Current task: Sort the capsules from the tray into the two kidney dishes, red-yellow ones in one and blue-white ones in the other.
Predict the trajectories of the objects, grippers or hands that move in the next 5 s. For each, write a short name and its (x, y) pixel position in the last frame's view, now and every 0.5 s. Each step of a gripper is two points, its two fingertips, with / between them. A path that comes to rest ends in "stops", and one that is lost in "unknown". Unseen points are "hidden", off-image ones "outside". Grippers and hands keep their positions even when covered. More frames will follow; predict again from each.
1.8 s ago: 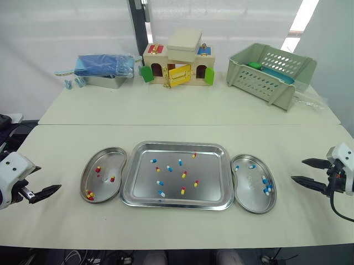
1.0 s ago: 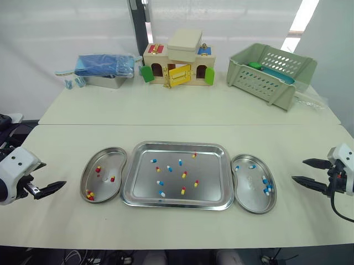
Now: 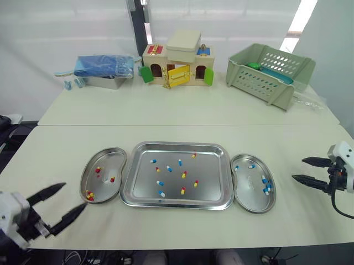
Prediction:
blue-white capsule: (154, 161) (154, 161) (154, 161) hidden hidden hidden hidden hidden (226, 158) (241, 167) (260, 178)
red-yellow capsule: (158, 169) (158, 169) (158, 169) (157, 170) (156, 171) (155, 175) (154, 178) (155, 177) (156, 176) stops
left gripper: (66, 183)/(87, 203) (81, 198)/(106, 216) (92, 210)/(121, 226) (89, 211)/(119, 226) (85, 212)/(116, 226) (82, 215)/(113, 227) (81, 218)/(112, 231) (80, 219)/(112, 233) (104, 213)/(128, 238) (112, 208)/(133, 237) (115, 203)/(135, 234)
right gripper: (301, 160)/(291, 176) (252, 146)/(249, 168) (208, 137)/(210, 163) (185, 144)/(185, 164) (163, 152)/(160, 165) (150, 158)/(146, 166) (150, 160)/(148, 165) (147, 153)/(146, 156) (209, 156)/(209, 159) (239, 159)/(237, 170) (256, 162)/(252, 182)

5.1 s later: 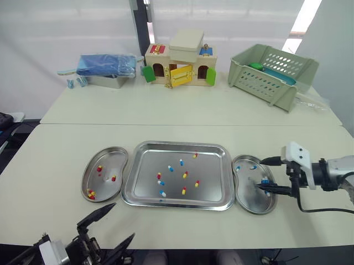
left gripper: (116, 203)/(135, 233) (38, 164)/(63, 184) (23, 160)/(47, 177) (26, 167)/(48, 185) (31, 168)/(51, 187) (49, 167)/(66, 188) (99, 157)/(108, 180) (142, 152)/(144, 174) (154, 164)/(153, 178) (155, 169)/(157, 177) (157, 169)/(158, 178)
right gripper: (259, 162)/(255, 185) (287, 166)/(283, 188) (298, 167)/(292, 188) (301, 165)/(294, 185) (299, 168)/(292, 189) (286, 184)/(283, 210) (268, 197)/(263, 228) (254, 207)/(245, 242) (252, 206)/(241, 238) (251, 205)/(240, 237) (249, 205)/(237, 237)

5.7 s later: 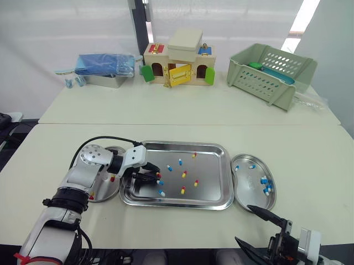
red-yellow capsule: (159, 175) (159, 174) (144, 167) (104, 164) (105, 167) (102, 169) stops
left gripper: (160, 170)/(159, 179) (160, 172)/(159, 177) (144, 165)/(143, 168) (105, 163)/(105, 166) (100, 160)/(109, 174) (59, 165)/(79, 180) (24, 176)/(48, 189) (49, 190)/(70, 210) (99, 210)/(117, 239) (109, 212)/(130, 237) (113, 203)/(137, 225)
right gripper: (247, 205)/(235, 237) (246, 205)/(233, 236) (243, 210)/(233, 245) (240, 206)/(236, 245) (247, 201)/(241, 236) (286, 177)/(275, 203) (307, 166)/(294, 186) (303, 164)/(294, 184) (295, 162)/(290, 183) (229, 156)/(227, 182) (186, 167)/(183, 187)

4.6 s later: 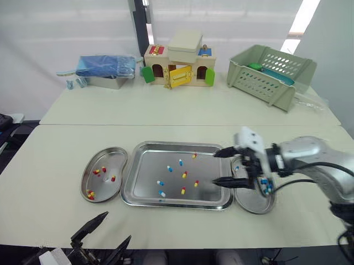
blue-white capsule: (162, 194) (162, 194) hidden hidden hidden (173, 192) (230, 182) (252, 188) (244, 191) stops
left gripper: (108, 211)/(131, 235) (114, 201)/(139, 223) (114, 198)/(141, 218) (112, 200)/(139, 220) (110, 202)/(137, 222) (117, 201)/(138, 228) (133, 208)/(145, 245) (135, 212)/(144, 251) (130, 212)/(139, 250) (109, 196)/(124, 226) (51, 175)/(74, 195)
right gripper: (213, 155)/(212, 182) (180, 170)/(176, 189) (164, 179)/(161, 192) (160, 185)/(158, 194) (157, 190)/(156, 195) (173, 190)/(173, 193) (227, 179)/(228, 184) (253, 182)/(253, 191) (257, 172)/(257, 199) (267, 167)/(266, 192) (286, 165)/(282, 187)

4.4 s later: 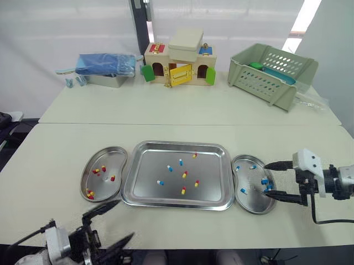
blue-white capsule: (160, 182) (160, 182) (160, 183) (160, 182) (161, 182) hidden hidden hidden hidden hidden (259, 181)
left gripper: (121, 200)/(134, 232) (63, 179)/(84, 201) (23, 164)/(48, 178) (63, 181)/(83, 202) (95, 202)/(115, 228) (100, 202)/(121, 226) (105, 202)/(127, 225) (113, 203)/(132, 229) (123, 205)/(138, 237) (132, 207)/(144, 244) (140, 208)/(149, 248)
right gripper: (263, 167)/(263, 193) (282, 165)/(278, 188) (297, 163)/(291, 183) (270, 157)/(267, 181) (222, 157)/(223, 182) (194, 166)/(194, 186) (167, 176)/(164, 190) (174, 180)/(171, 189) (203, 179)/(201, 187) (232, 178)/(231, 184) (256, 178)/(256, 182)

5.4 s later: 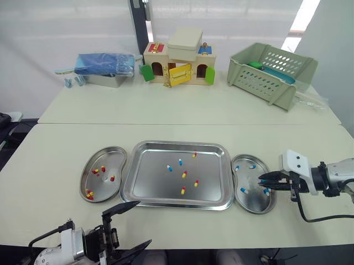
red-yellow capsule: (103, 168) (103, 168) (103, 168) (102, 169) (101, 170) (102, 169) (100, 171) (96, 173) (96, 173) (96, 173) (99, 171)
left gripper: (141, 202)/(152, 240) (137, 205)/(149, 243) (106, 184)/(121, 212) (54, 162)/(74, 179) (40, 160)/(60, 176) (80, 178)/(98, 202) (108, 194)/(131, 217) (112, 195)/(140, 215) (113, 193)/(141, 212) (109, 197)/(137, 215) (109, 196)/(136, 215)
right gripper: (258, 177)/(258, 183) (263, 170)/(262, 190) (282, 163)/(278, 187) (301, 161)/(294, 183) (301, 161)/(294, 183) (246, 153)/(241, 177) (188, 153)/(181, 174) (168, 161)/(161, 175) (164, 165)/(159, 174) (162, 167)/(159, 172) (168, 163)/(167, 167)

